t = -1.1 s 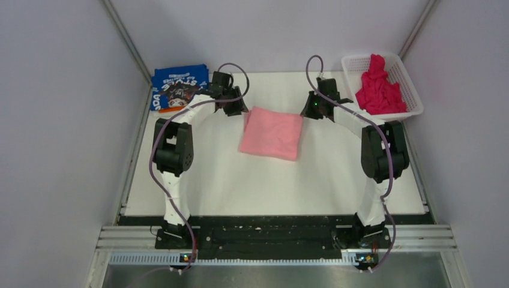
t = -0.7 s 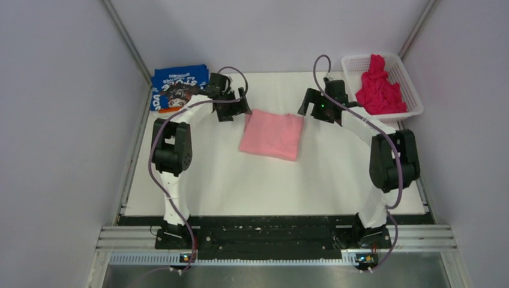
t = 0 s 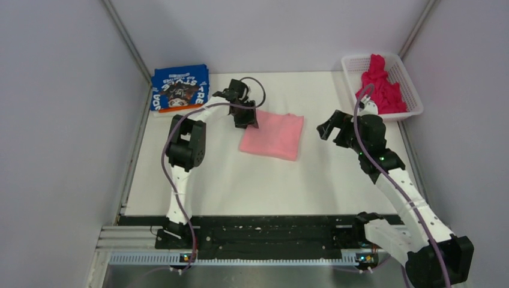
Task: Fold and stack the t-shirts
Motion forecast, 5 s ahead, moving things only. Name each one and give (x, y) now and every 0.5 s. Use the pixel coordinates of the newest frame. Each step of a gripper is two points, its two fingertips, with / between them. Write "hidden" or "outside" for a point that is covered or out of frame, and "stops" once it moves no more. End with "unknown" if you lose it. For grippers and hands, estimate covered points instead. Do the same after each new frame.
folded pink t-shirt: (271, 134) (262, 131) (235, 103) (215, 81) (206, 70) (198, 63) (188, 73) (179, 87) stops
robot's left gripper: (250, 129)/(258, 128) (243, 121)/(243, 121) (220, 89)/(220, 89) (206, 67)/(206, 67) (201, 59)/(201, 59) (194, 51)/(194, 51) (172, 59)/(172, 59) (156, 79)/(162, 77) (158, 82)/(178, 75) (205, 129)/(226, 122) (203, 159)/(221, 151)
robot's right gripper: (319, 127)/(339, 132) (324, 127)/(345, 133) (324, 129)/(345, 135) (324, 128)/(345, 134) (323, 129)/(344, 135) (323, 128)/(344, 135) (323, 130)/(344, 136) (321, 132)/(342, 138) (321, 133)/(342, 139) (328, 154)/(347, 162) (335, 152)/(353, 163)

